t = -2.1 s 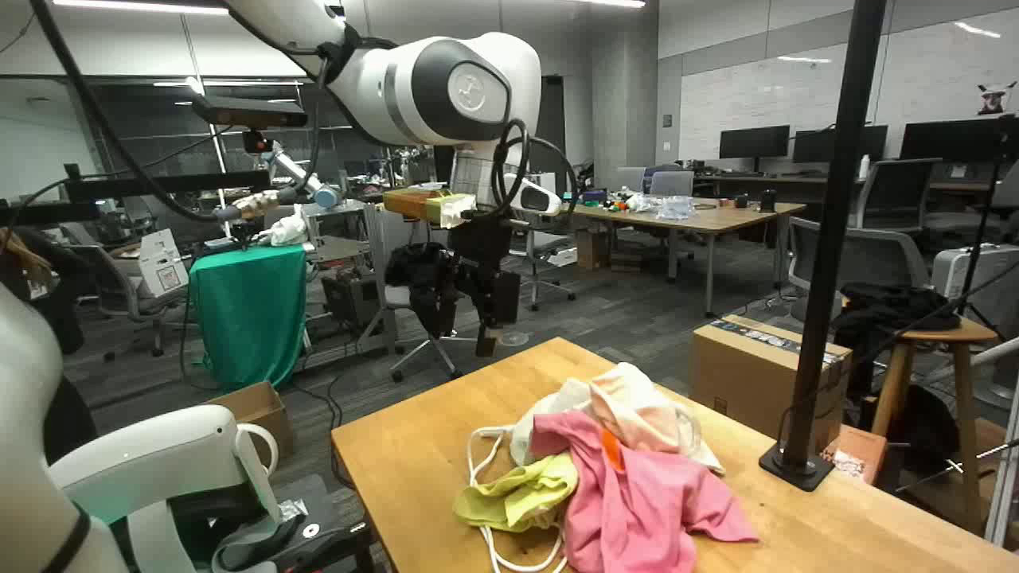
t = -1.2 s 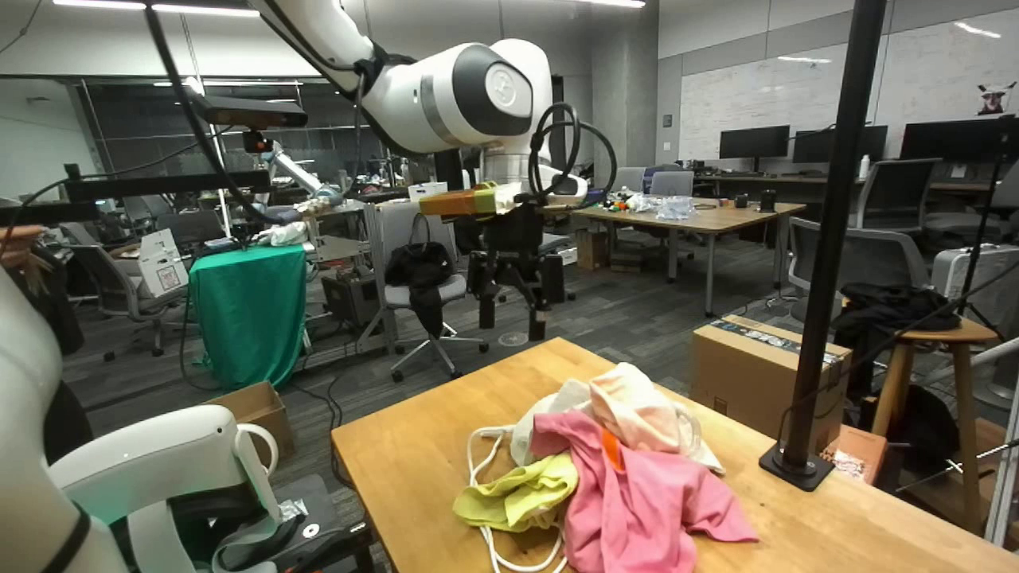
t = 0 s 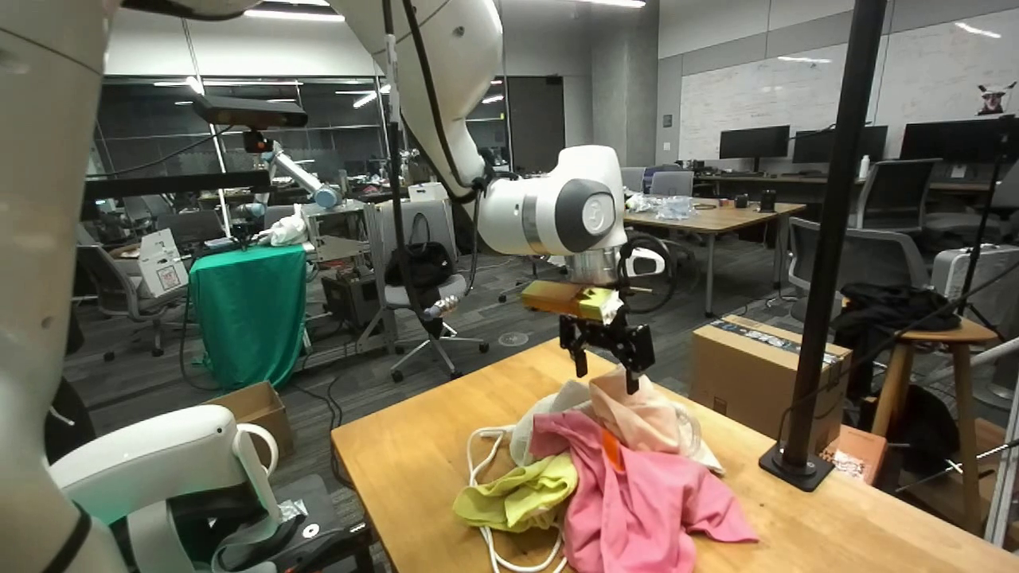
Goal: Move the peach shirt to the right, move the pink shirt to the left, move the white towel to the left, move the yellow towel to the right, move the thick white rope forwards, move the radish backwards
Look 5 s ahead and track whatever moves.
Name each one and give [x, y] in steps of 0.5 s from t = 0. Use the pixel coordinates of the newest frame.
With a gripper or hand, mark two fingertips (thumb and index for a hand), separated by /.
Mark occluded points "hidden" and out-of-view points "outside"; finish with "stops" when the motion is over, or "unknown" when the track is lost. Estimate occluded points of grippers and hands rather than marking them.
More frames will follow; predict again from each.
peach shirt: [640, 417] [640, 417] [642, 423] [647, 421] [675, 402] [732, 369] [762, 338] [795, 326] [849, 355] [908, 408] [960, 454]
pink shirt: [637, 497] [637, 497] [637, 497] [641, 496] [663, 496] [715, 504] [734, 522] stops
yellow towel: [521, 495] [521, 495] [521, 495] [523, 495] [529, 496] [536, 500] [549, 503] stops
gripper: [633, 391]/[585, 376] [664, 404]/[616, 392] [660, 414]/[636, 408] [654, 416]/[650, 415] [701, 361]/[696, 361] [750, 301]/[745, 302] [760, 234]/[756, 235] [787, 211]/[783, 211] [897, 210]/[893, 211] outside outside

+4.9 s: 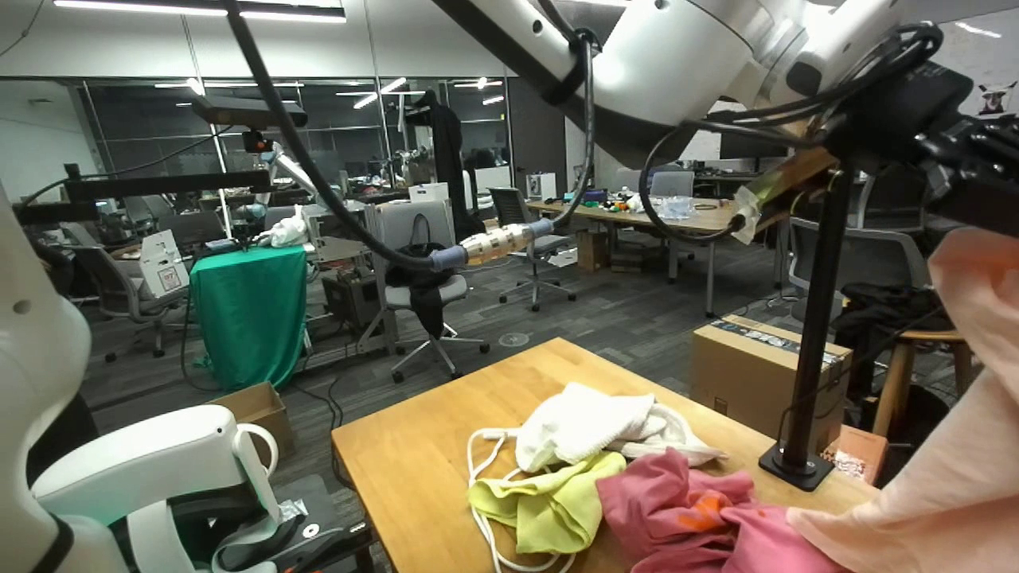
gripper: outside outside outside outside outside [767, 379]/[786, 351] [731, 433]/[727, 394] [699, 500]/[683, 452] [649, 507]/[625, 460] [653, 513]/[618, 468] [660, 534]/[619, 487]

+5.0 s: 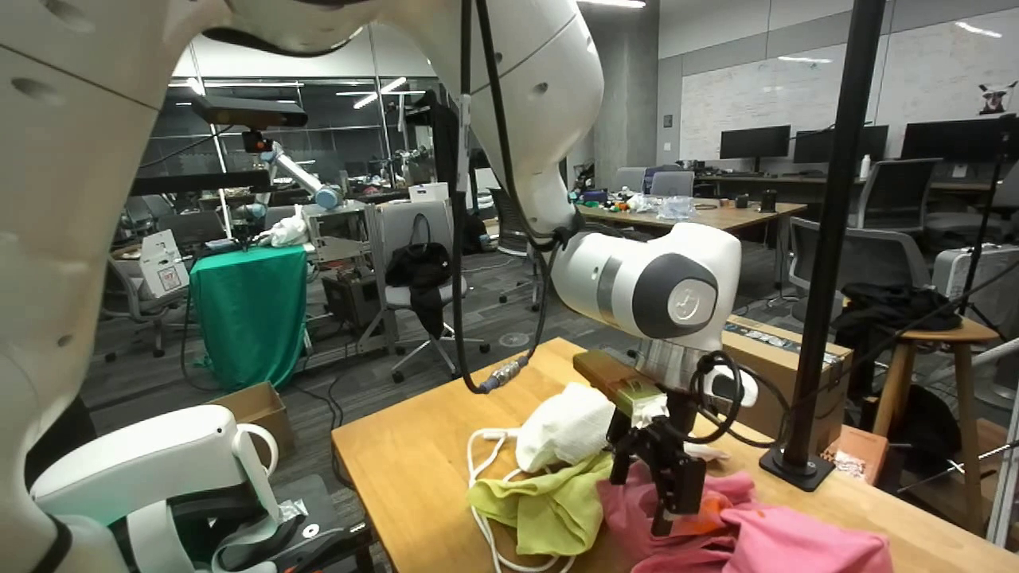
pink shirt: [734, 522] [739, 529] [745, 532] [749, 528] [744, 489] [701, 393] [618, 337] [560, 318] [541, 324] [544, 337] [541, 363]
human hand: outside outside outside outside outside outside outside [179, 200]/[192, 206] [201, 207]/[215, 214] [204, 215]/[218, 221] outside
gripper: [660, 534]/[619, 487] [670, 562]/[625, 509] [664, 563]/[633, 525] [654, 543]/[649, 537] [666, 454]/[663, 452] [642, 342]/[639, 342] [567, 298]/[564, 299] [512, 282]/[510, 282] [508, 298]/[506, 299] [523, 300]/[518, 301] [533, 304]/[511, 310]

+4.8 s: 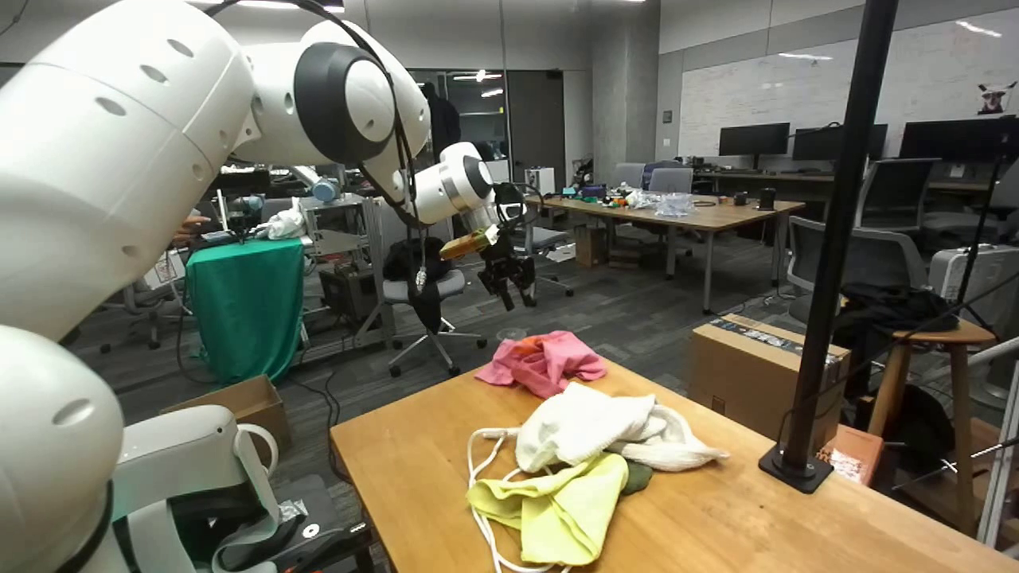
white towel: [602, 428] [602, 428] [602, 428] [602, 428] [601, 432] [599, 436] [604, 413] [627, 366] [688, 374] [749, 382] [791, 405]
thick white rope: [669, 439] [669, 439] [669, 439] [669, 439] [669, 439] [669, 439] [669, 426] [677, 393] [718, 430] [759, 467] [793, 498]
plush radish with green leaves: [626, 468] [626, 468] [626, 468] [626, 468] [626, 469] [627, 472] [623, 454] [628, 412] [696, 428] [763, 444] [803, 465]
gripper: [530, 303]/[514, 307] [550, 308]/[519, 316] [594, 348]/[559, 348] [613, 397]/[576, 385] [609, 429]/[572, 411] [596, 435]/[576, 425] [593, 406]/[587, 403] [612, 337]/[606, 335] [650, 311]/[644, 309] [732, 347]/[726, 346] [784, 379]/[779, 376]

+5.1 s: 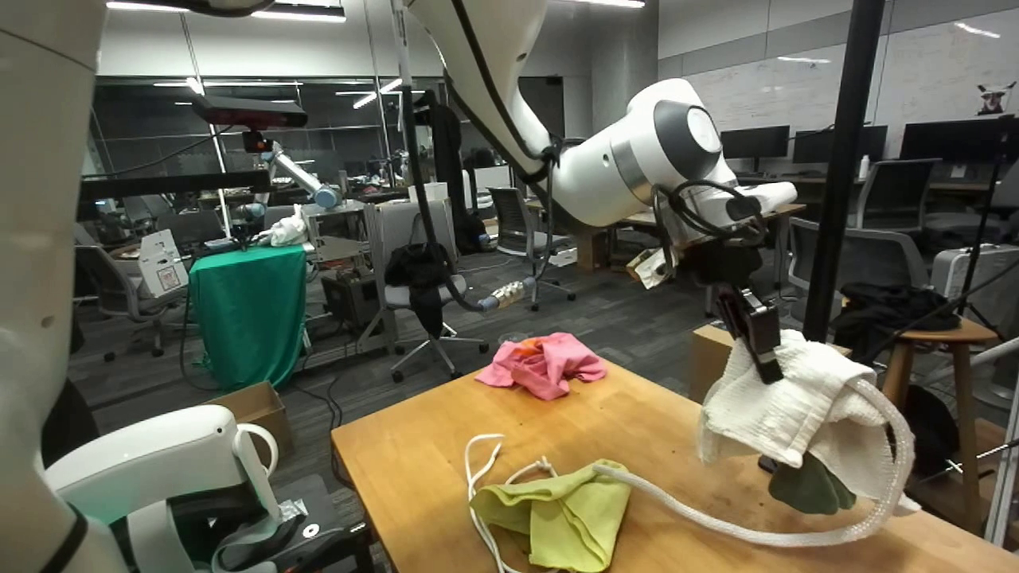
white towel: [796, 409] [684, 369] [595, 354] [495, 364] [433, 420] [426, 430] [435, 422] stops
thick white rope: [798, 501] [745, 476] [691, 447] [625, 429] [607, 441] stops
plush radish with green leaves: [807, 468] [685, 411] [593, 388] [490, 401] [434, 462] [425, 470] [428, 458] stops
gripper: [776, 379]/[771, 376] [683, 349]/[679, 345] [606, 332]/[603, 326] [506, 346]/[503, 340] [428, 417]/[424, 411] [413, 430]/[408, 425] [434, 414]/[425, 404] [455, 418]/[430, 391] [468, 407]/[431, 390] [497, 402]/[454, 399] [547, 405]/[503, 402]

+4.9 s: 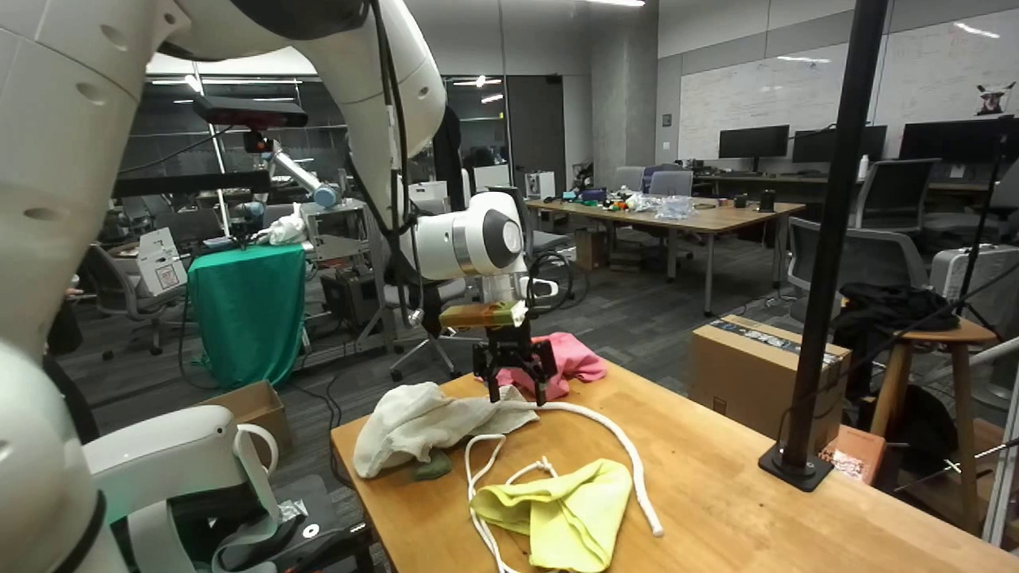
yellow towel: [557, 512] [557, 512] [557, 512] [558, 513] [566, 515] [593, 516] [635, 520] [687, 519] [728, 503] [760, 494] [788, 491]
thin white rope: [508, 505] [508, 505] [508, 505] [508, 505] [510, 505] [517, 509] [533, 514] [565, 520] [595, 523] [610, 524] [615, 525]
gripper: [541, 403]/[497, 400] [575, 431]/[531, 424] [584, 467]/[539, 454] [592, 489]/[548, 472] [588, 504]/[559, 491] [593, 503]/[584, 498] [650, 521]/[642, 518] [701, 527]/[693, 523] [735, 497]/[728, 493] [773, 486]/[766, 482] [790, 491]/[784, 486]

